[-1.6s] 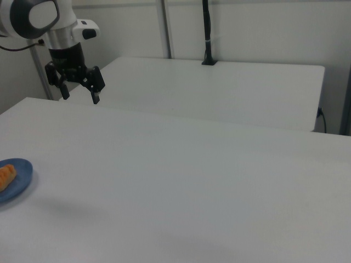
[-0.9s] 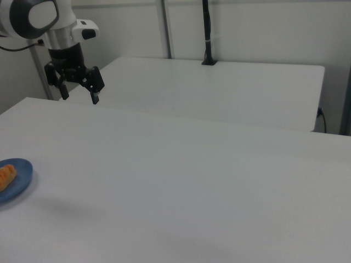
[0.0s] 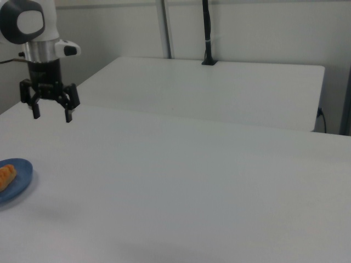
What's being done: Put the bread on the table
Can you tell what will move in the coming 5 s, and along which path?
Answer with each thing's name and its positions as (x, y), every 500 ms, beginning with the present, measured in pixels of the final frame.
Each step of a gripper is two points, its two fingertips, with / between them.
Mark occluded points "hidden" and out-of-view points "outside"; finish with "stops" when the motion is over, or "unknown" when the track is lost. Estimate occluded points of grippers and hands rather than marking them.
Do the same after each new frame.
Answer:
golden bread loaf: (4, 178) (4, 178) (4, 178) (4, 178) (4, 178) (6, 176) (8, 175) (20, 166) (50, 146) (104, 140) (158, 135)
black robot gripper: (37, 118)/(69, 122) outside outside outside (0, 173)/(10, 176) (1, 173)/(11, 176) (2, 173)/(12, 176) (14, 165)/(24, 168) (45, 145)/(55, 149) (98, 140)/(110, 144) (151, 135)/(164, 139)

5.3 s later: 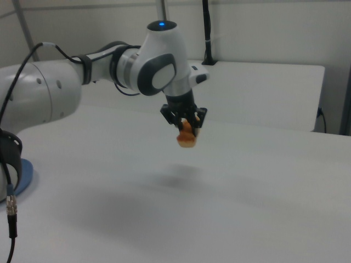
golden bread loaf: (189, 131) (214, 148) (238, 163) (240, 164) stops
black robot gripper: (182, 132)/(196, 136) (206, 147)/(221, 150) (230, 161)/(245, 164) (228, 161)/(250, 163) (218, 157)/(246, 160) (186, 139)/(211, 147) (154, 122)/(176, 134) (121, 108)/(141, 123) (84, 105)/(106, 116) (49, 102)/(74, 110) (60, 102)/(89, 108)

